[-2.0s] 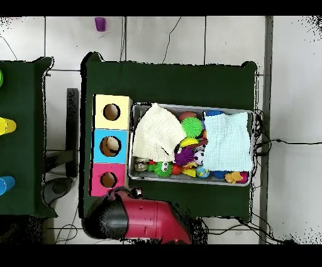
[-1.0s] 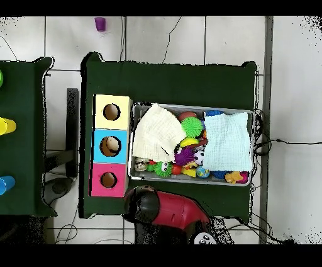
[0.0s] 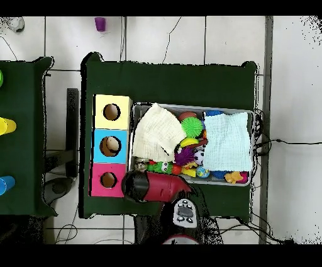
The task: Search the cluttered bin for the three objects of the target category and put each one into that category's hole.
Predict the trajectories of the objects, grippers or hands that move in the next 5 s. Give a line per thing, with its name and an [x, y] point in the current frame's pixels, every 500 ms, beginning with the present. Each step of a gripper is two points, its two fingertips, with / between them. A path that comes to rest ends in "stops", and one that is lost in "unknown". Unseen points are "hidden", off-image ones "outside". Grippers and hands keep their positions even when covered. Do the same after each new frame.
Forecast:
gripper: [145, 181]/[154, 181] [149, 182]/[158, 182] [150, 184]/[159, 184] [147, 179]/[156, 179] [146, 172]/[156, 172] [146, 165]/[156, 165] [148, 147]/[158, 147] [149, 128]/[159, 127] [147, 115]/[157, 114] [146, 120]/[156, 119] [148, 124]/[158, 122]

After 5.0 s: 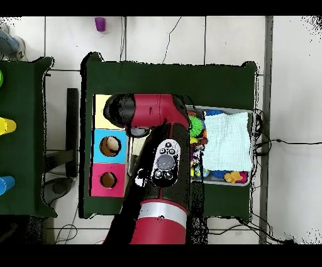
cream cloth: [158, 133] [158, 133] [158, 133] [158, 134] [158, 135] [158, 135] [158, 135] [159, 136] [159, 138] [160, 143] [167, 149]
gripper: [148, 125]/[158, 123] [153, 117]/[163, 115] [160, 122]/[169, 120] [165, 131]/[174, 129] [165, 130]/[174, 128] [165, 129]/[174, 128] [169, 129]/[169, 129] [168, 129]/[168, 129] [165, 139]/[165, 139] [164, 146]/[164, 146] [180, 147]/[180, 147]

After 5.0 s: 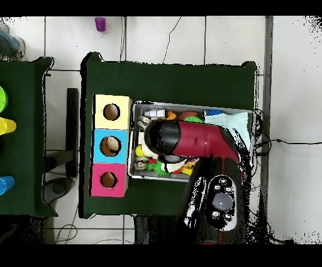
cream cloth: [167, 149] [192, 152] [211, 154] [214, 152] [213, 151] stops
gripper: [183, 148]/[183, 148] [211, 156]/[211, 156] [231, 161]/[231, 161] [230, 157]/[230, 157] [223, 146]/[223, 146] [219, 144]/[219, 144] [211, 146]/[221, 145] [209, 146]/[219, 145] [194, 150]/[204, 150] [175, 156]/[185, 155] [168, 157]/[178, 155]

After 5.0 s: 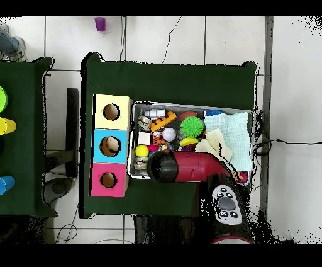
gripper: [168, 157]/[178, 156] [164, 178]/[173, 176] [152, 185]/[162, 183] [151, 185]/[160, 183] [148, 196]/[157, 194] [142, 206]/[151, 205] [141, 207]/[151, 206] [138, 211]/[148, 210] [137, 202]/[147, 202] [139, 189]/[148, 189] [139, 180]/[149, 179]

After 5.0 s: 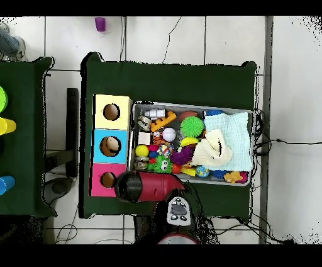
wooden cube: [144, 139] [144, 139] [144, 139] [144, 139] [144, 139] [144, 139] hidden hidden [144, 138] [145, 133] [145, 131]
gripper: [139, 180]/[149, 179] [139, 180]/[148, 179] [138, 182]/[148, 182] [138, 182]/[148, 181] [138, 170]/[148, 170] [138, 158]/[148, 157] [139, 153]/[149, 152] [141, 151]/[150, 150] [147, 147]/[156, 146] [150, 138]/[159, 138] [153, 135]/[162, 134]

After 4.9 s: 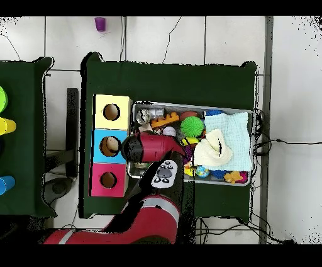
cream cloth: [213, 150] [213, 150] [213, 150] [213, 150] [214, 150] [215, 150] [218, 149] [220, 148] stops
yellow toy banana: [190, 142] [190, 142] [190, 142] [190, 142] [194, 142] [199, 141] [203, 139] [207, 138] stops
purple spiky toy: [183, 155] [183, 155] [183, 155] [183, 155] [187, 156] [191, 155] [196, 154] hidden hidden hidden hidden
gripper: [154, 135]/[163, 134] [154, 137]/[162, 136] [156, 140]/[164, 139] [165, 144]/[173, 143] [176, 144]/[184, 143] [181, 145]/[189, 144] [187, 144]/[195, 143] [191, 143]/[199, 142] [194, 141]/[202, 139] [194, 141]/[202, 140] [192, 142]/[200, 142]

